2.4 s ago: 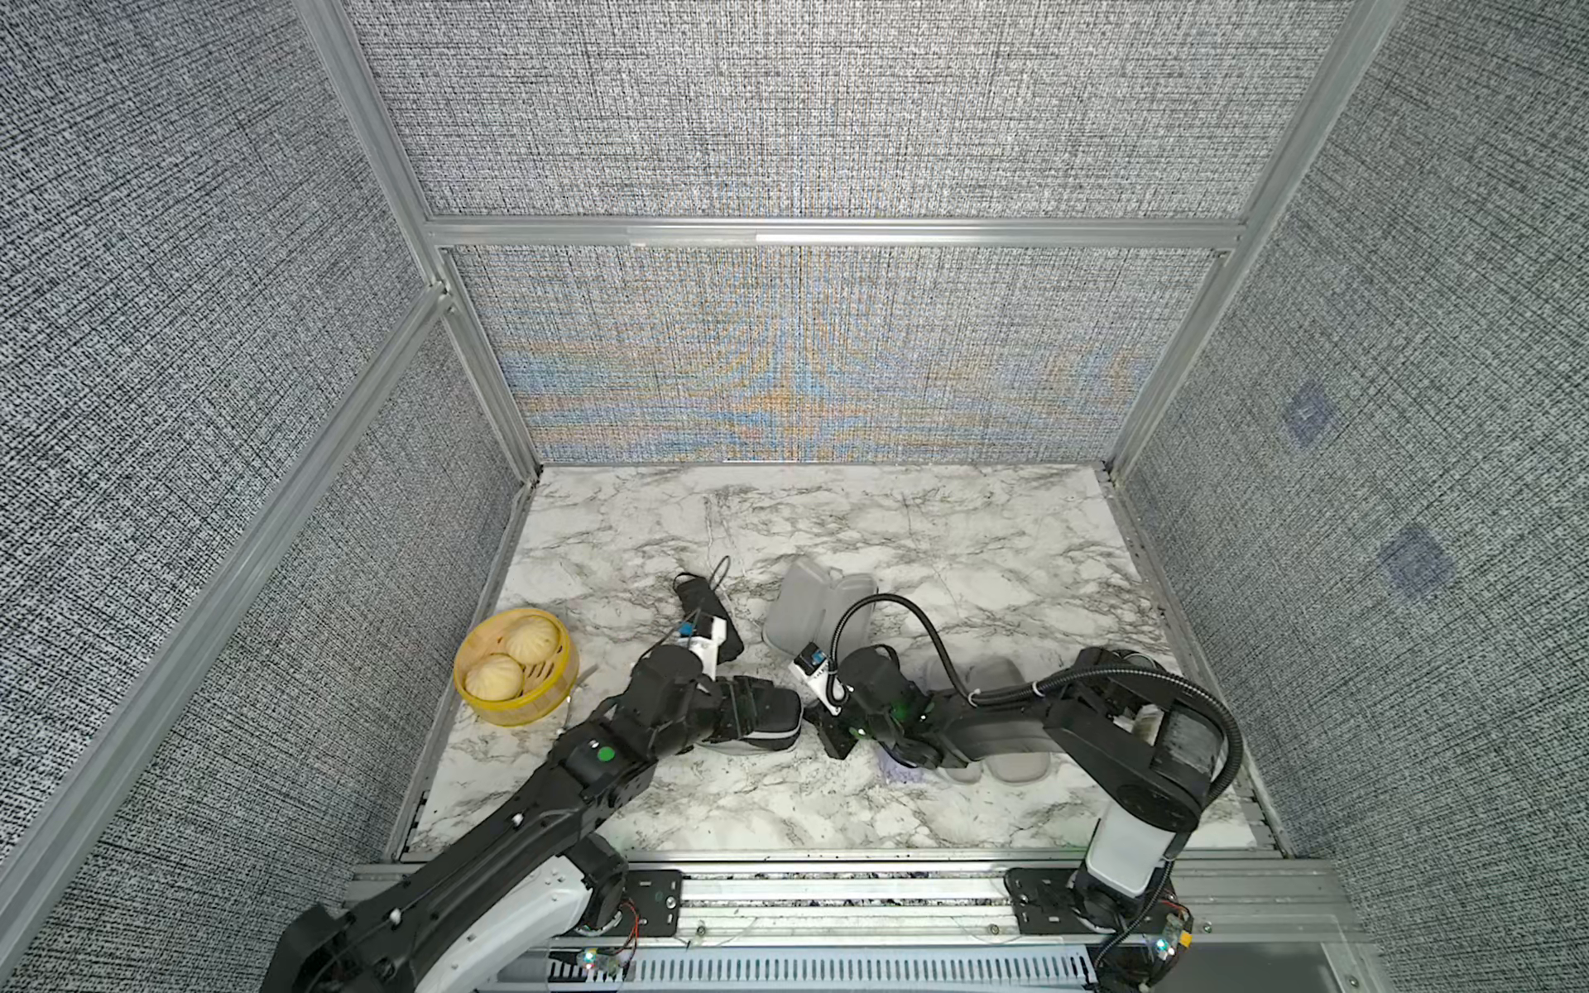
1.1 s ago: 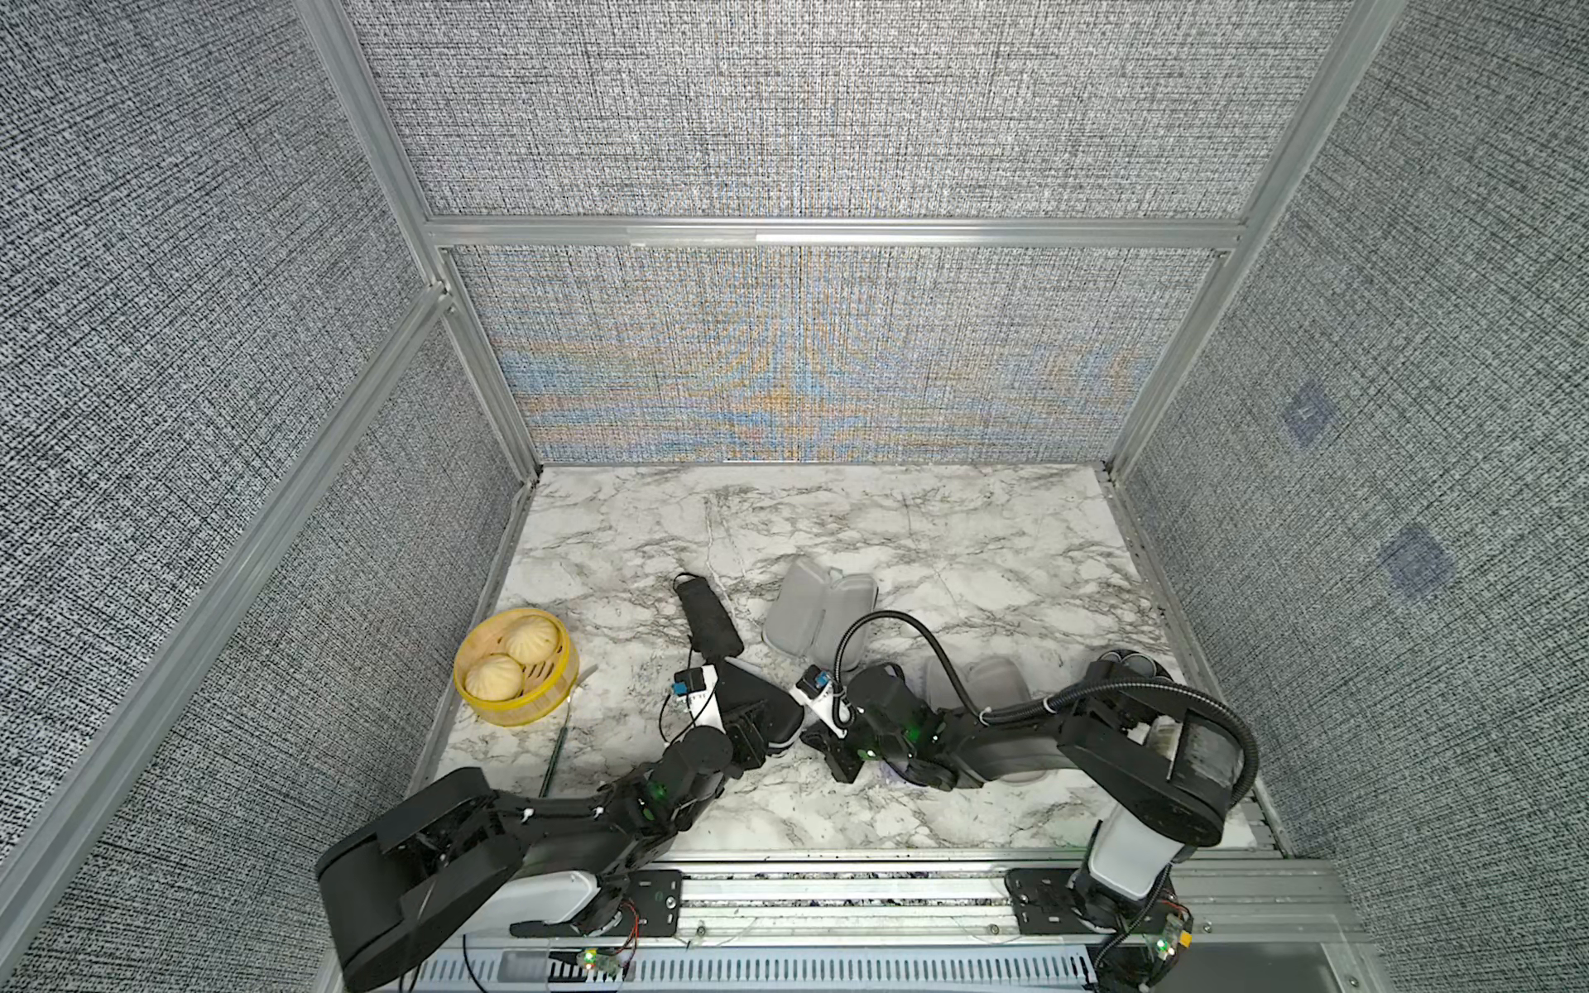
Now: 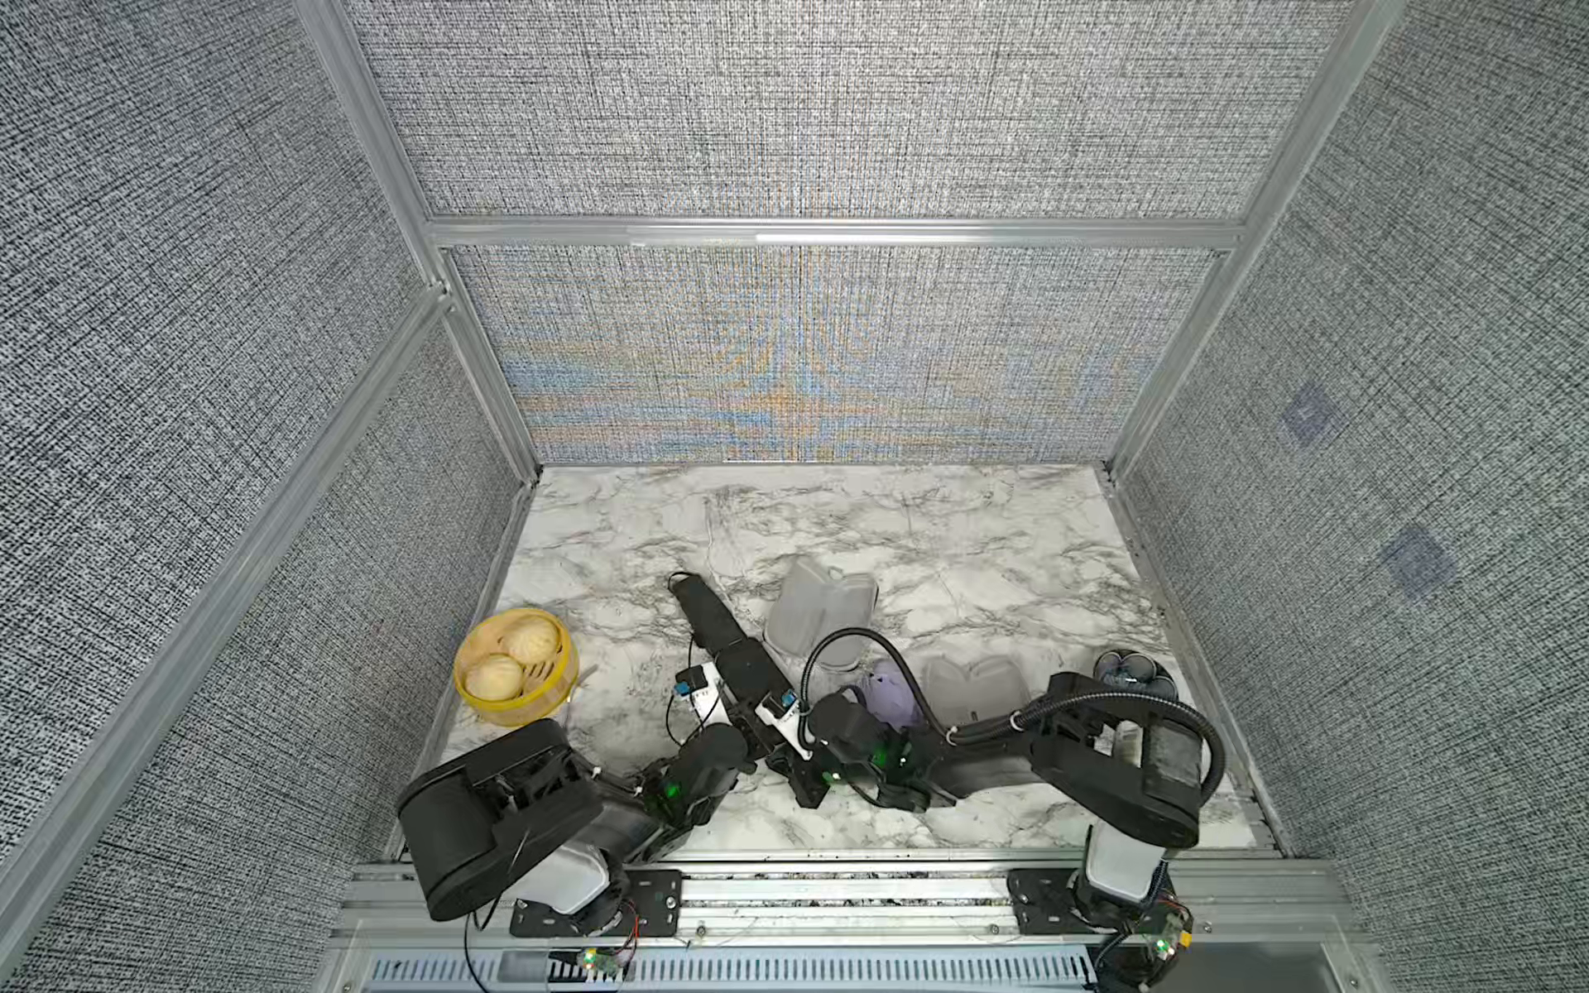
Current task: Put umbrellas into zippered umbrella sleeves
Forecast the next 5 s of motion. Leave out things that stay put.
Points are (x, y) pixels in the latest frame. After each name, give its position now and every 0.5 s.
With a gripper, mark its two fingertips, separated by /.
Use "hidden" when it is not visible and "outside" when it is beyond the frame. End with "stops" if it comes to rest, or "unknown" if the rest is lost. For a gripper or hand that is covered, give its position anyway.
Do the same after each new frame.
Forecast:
robot's left gripper: (755, 707)/(764, 703) (734, 711)/(753, 704) (641, 693)/(696, 670) (670, 683)/(726, 665) (693, 686)/(727, 673) (713, 675)/(728, 669) (722, 672)/(726, 671) (724, 674)/(727, 673) (716, 682)/(719, 681) (704, 704)/(718, 699) (675, 692)/(723, 679)
robot's right gripper: (767, 763)/(767, 763) (772, 762)/(772, 762) (795, 745)/(796, 744) (796, 736)/(796, 735) (797, 736)/(797, 736) (793, 748)/(794, 747) (781, 755)/(781, 754) (765, 761)/(766, 761) (751, 770)/(752, 769) (787, 748)/(787, 748) (804, 732)/(805, 732)

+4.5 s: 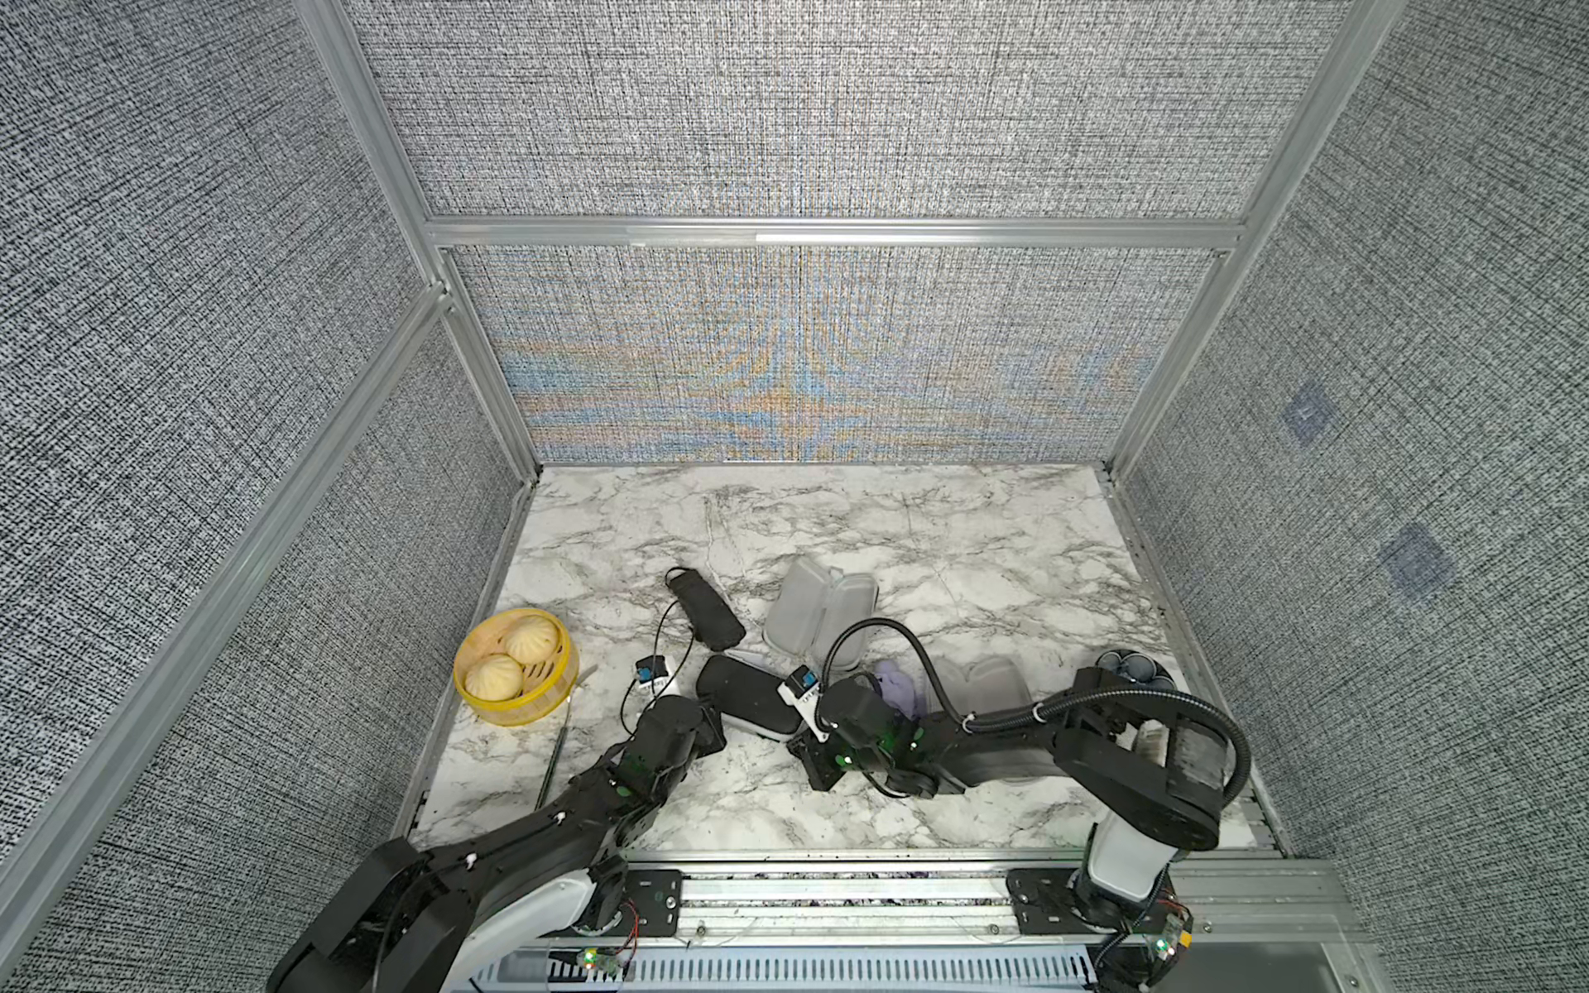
robot's left gripper: (703, 706)/(719, 701) (673, 690)/(722, 676) (688, 664)/(742, 654) (704, 673)/(744, 667) (711, 681)/(733, 677) (708, 688)/(728, 683) (712, 680)/(730, 675) (708, 673)/(723, 669) (706, 683)/(718, 679) (704, 706)/(755, 698) (719, 707)/(732, 705)
robot's right gripper: (790, 745)/(790, 745) (804, 733)/(805, 732) (807, 731)/(807, 730) (805, 730)/(805, 729) (806, 736)/(807, 735) (802, 746)/(803, 745) (797, 755)/(798, 755) (756, 780)/(756, 780) (796, 751)/(797, 750) (806, 727)/(807, 727) (814, 722)/(815, 721)

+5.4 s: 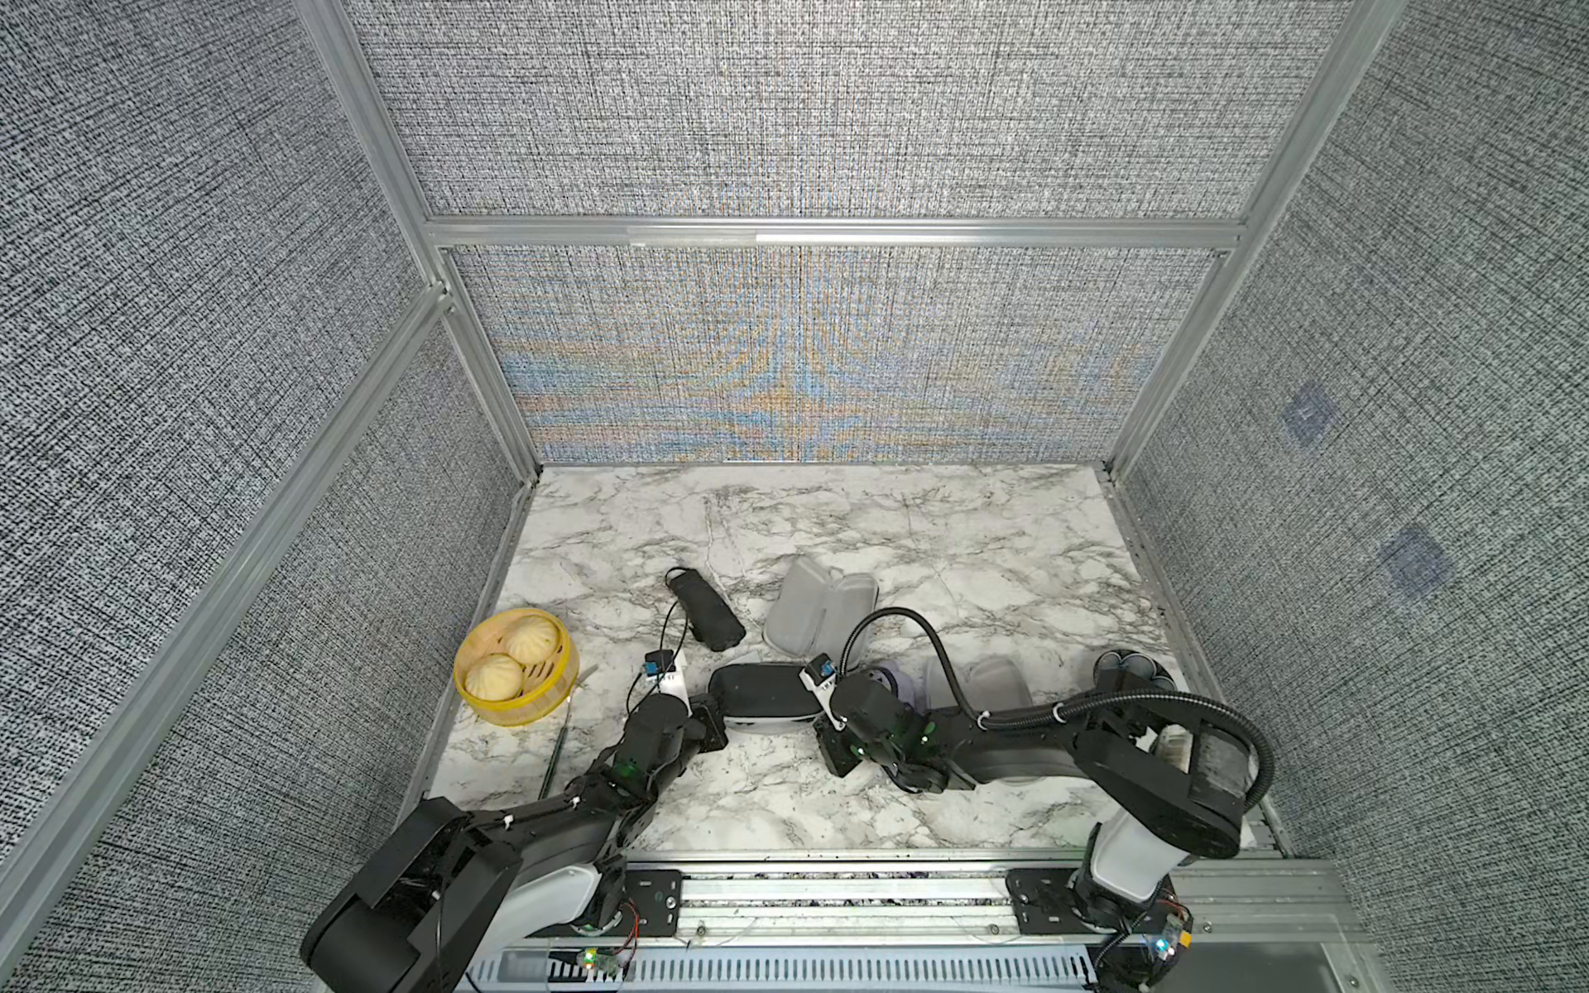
robot's left gripper: (723, 701)/(726, 700) (717, 698)/(721, 698) (713, 698)/(716, 698) (709, 710)/(711, 709) (709, 710)/(711, 709) (675, 724)/(729, 707) (686, 677)/(742, 679) (749, 685)/(792, 713) (776, 685)/(812, 719) (774, 696)/(804, 723) (782, 696)/(801, 715)
robot's right gripper: (814, 728)/(815, 728) (805, 738)/(806, 738) (760, 784)/(761, 783) (802, 760)/(803, 759) (809, 756)/(810, 756) (816, 745)/(817, 744) (819, 731)/(819, 731) (823, 724)/(823, 723) stops

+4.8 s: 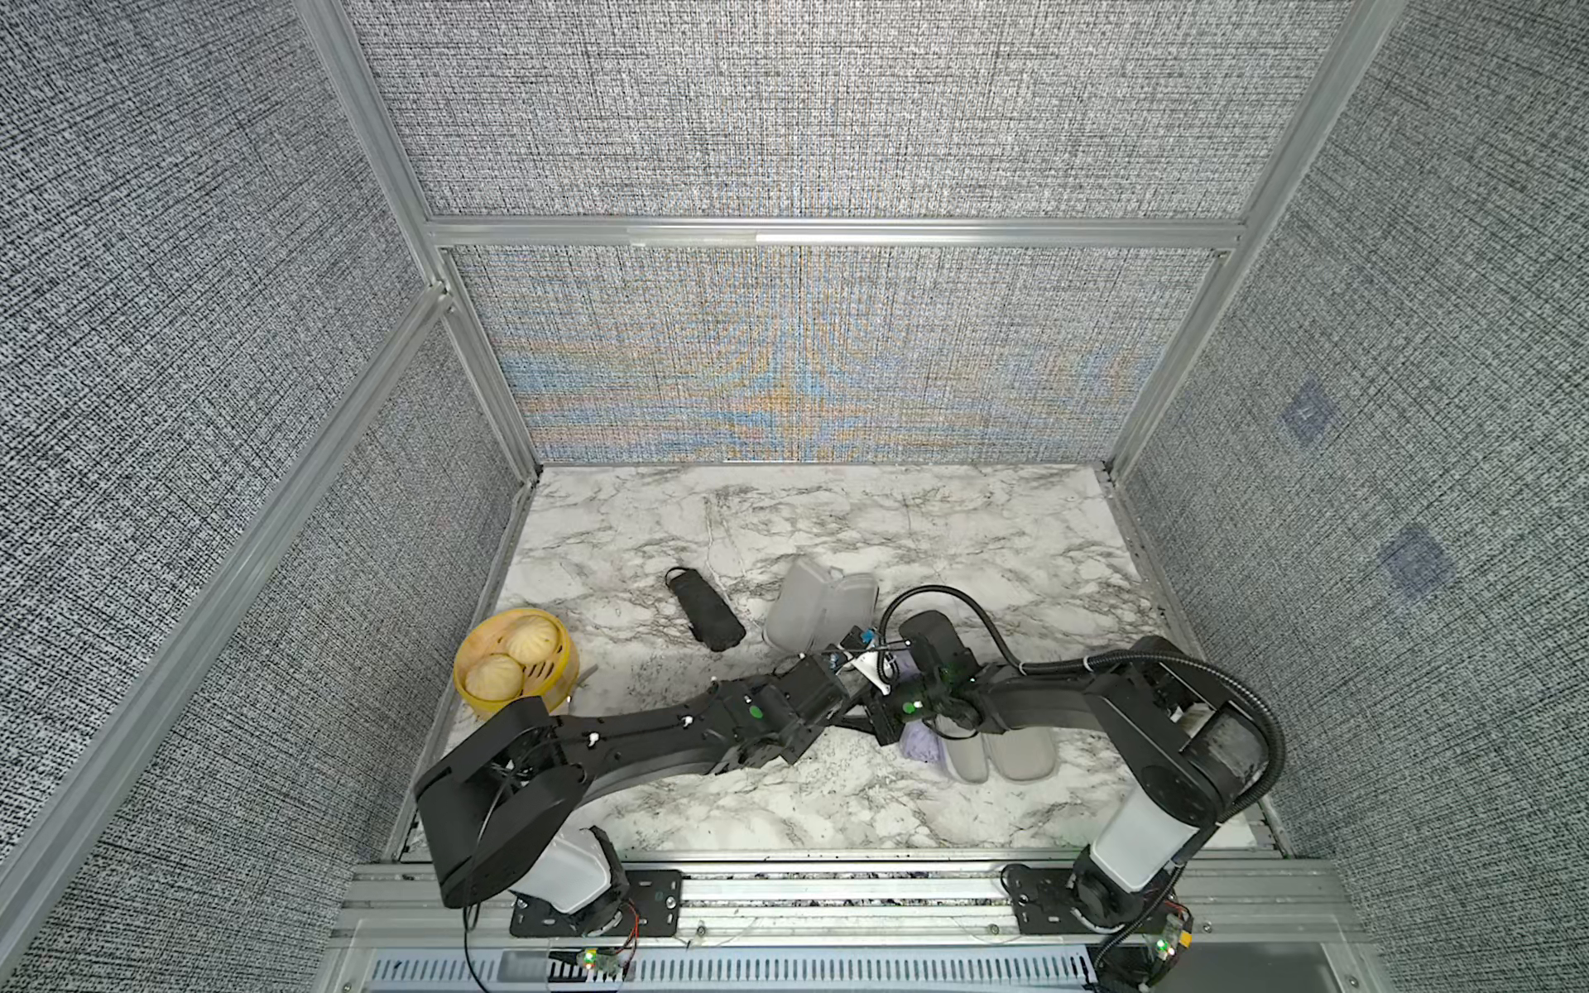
black zippered umbrella sleeve: (777, 698) (777, 693) (790, 688) (788, 697) (787, 707) (785, 712) (779, 714) (773, 715) (766, 719) (785, 730) (794, 737)
robot's left gripper: (779, 697)/(804, 721) (790, 698)/(803, 710) (802, 696)/(816, 705) (805, 704)/(818, 712) (812, 727)/(843, 752) (790, 685)/(812, 695) (808, 698)/(814, 701) (811, 690)/(813, 691) (798, 684)/(799, 684) (774, 672)/(801, 677) (774, 676)/(819, 694)
robot's right gripper: (833, 720)/(833, 719) (833, 716)/(833, 715) (835, 717)/(836, 717) (824, 723)/(824, 722) (825, 712)/(825, 712) (827, 718)/(828, 718) (824, 722)/(824, 721) (804, 729)/(805, 729) (778, 748)/(778, 747) (804, 765)/(804, 764) (822, 765)/(823, 764)

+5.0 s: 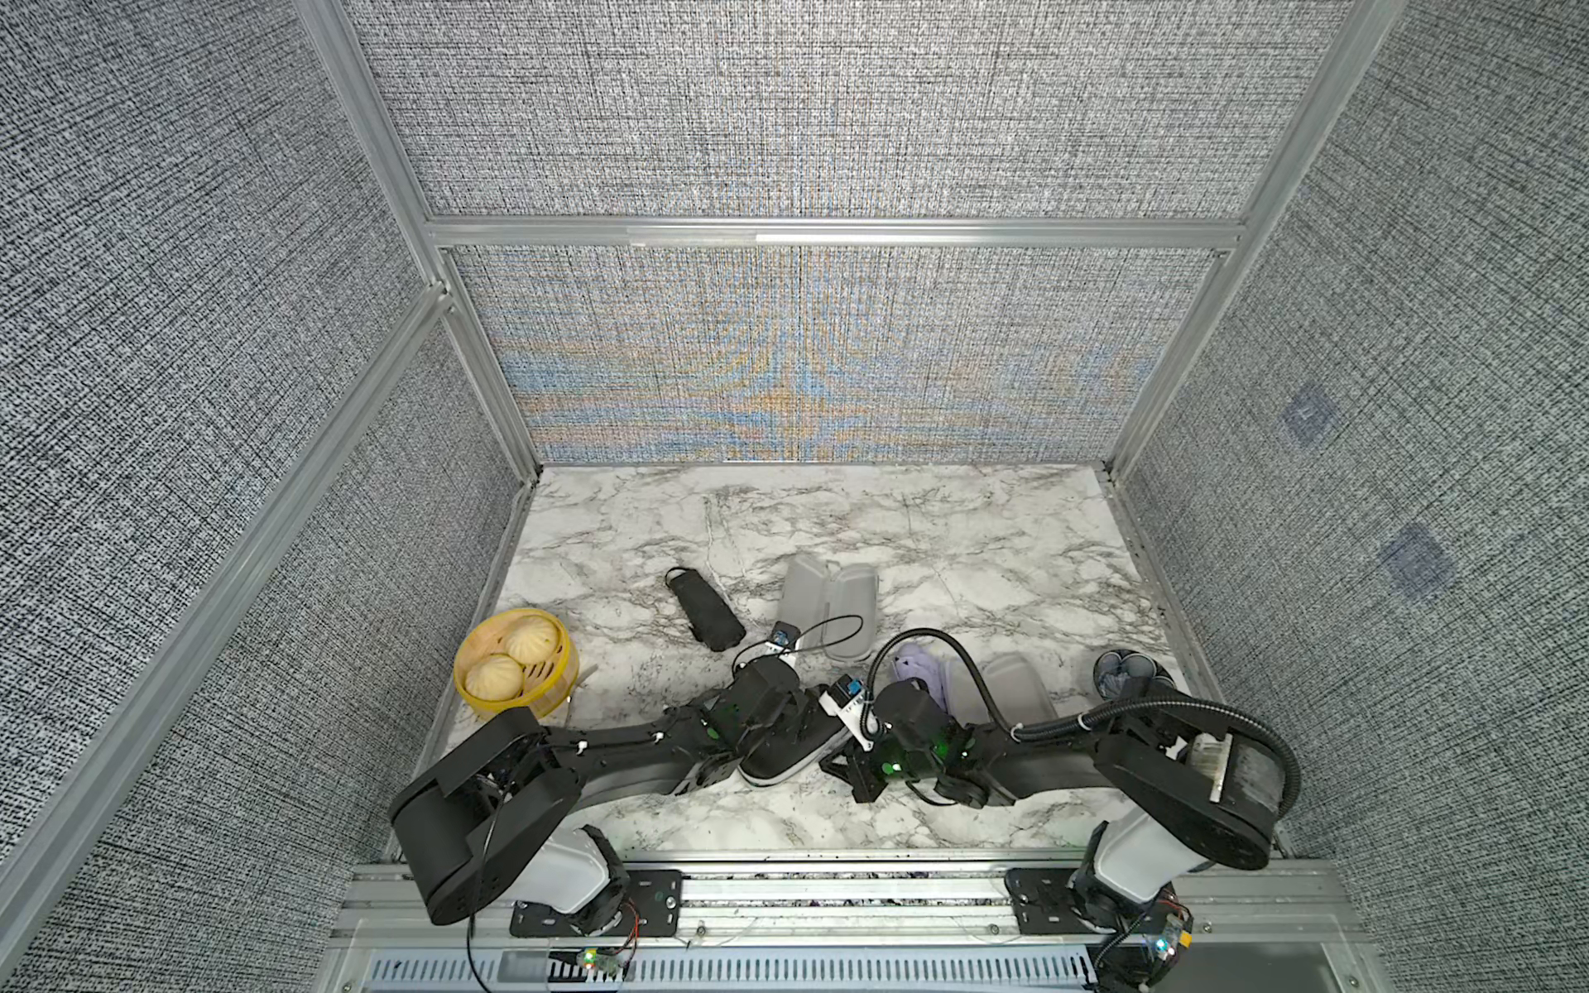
robot's left gripper: (774, 676)/(819, 694) (776, 682)/(828, 697) (781, 697)/(825, 704) (783, 718)/(821, 733) (780, 721)/(804, 728) (788, 719)/(811, 725) (784, 725)/(806, 730) stops
robot's right gripper: (822, 765)/(823, 764) (821, 764)/(822, 764) (820, 764)/(820, 763) (816, 754)/(816, 753) (810, 752)/(810, 752) (817, 756)/(817, 755) (818, 763)/(818, 762) (808, 778)/(809, 777) (804, 784)/(805, 784) (809, 806)/(809, 805) (814, 809)/(814, 808)

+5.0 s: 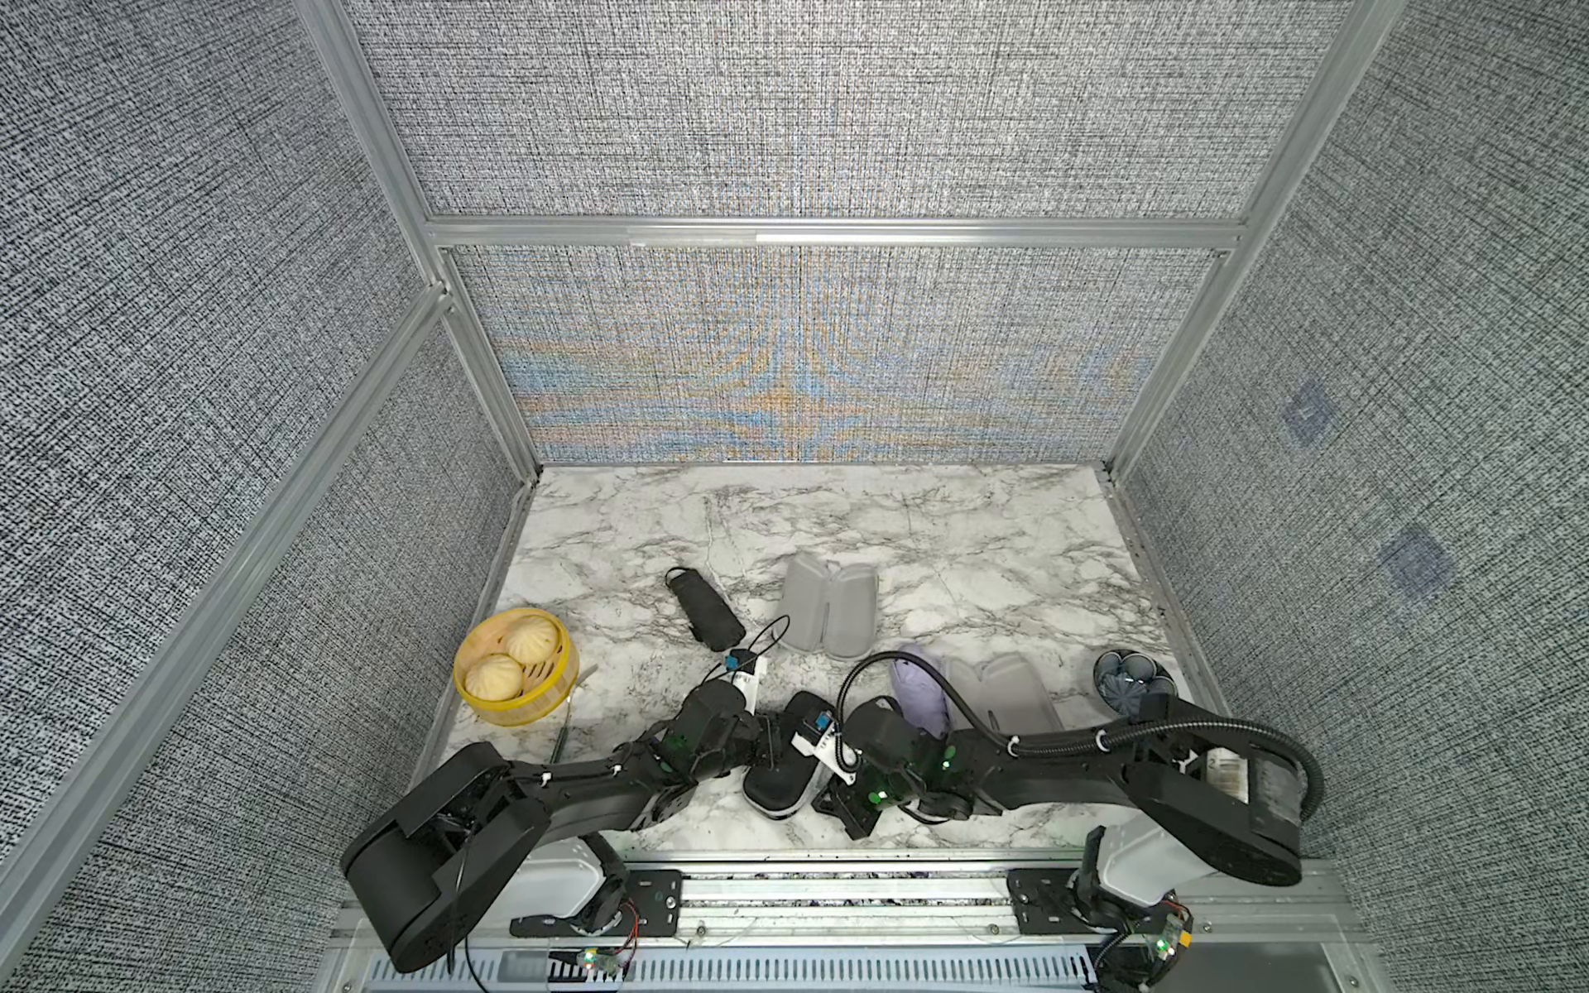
robot's left gripper: (782, 722)/(796, 723) (779, 721)/(791, 722) (742, 715)/(746, 714) (737, 688)/(789, 692) (766, 670)/(812, 678) (780, 681)/(811, 688) (774, 681)/(805, 684) (740, 692)/(772, 689) (703, 704)/(756, 701) (737, 684)/(785, 692) (742, 693)/(770, 696)
robot's right gripper: (814, 809)/(814, 808) (794, 829)/(795, 828) (813, 808)/(813, 807) (818, 788)/(819, 787) (818, 788)/(818, 787) (820, 792)/(820, 791) (807, 816)/(807, 815) (802, 810)/(803, 809) (825, 778)/(825, 778) (825, 778)/(826, 777) (828, 794)/(829, 793)

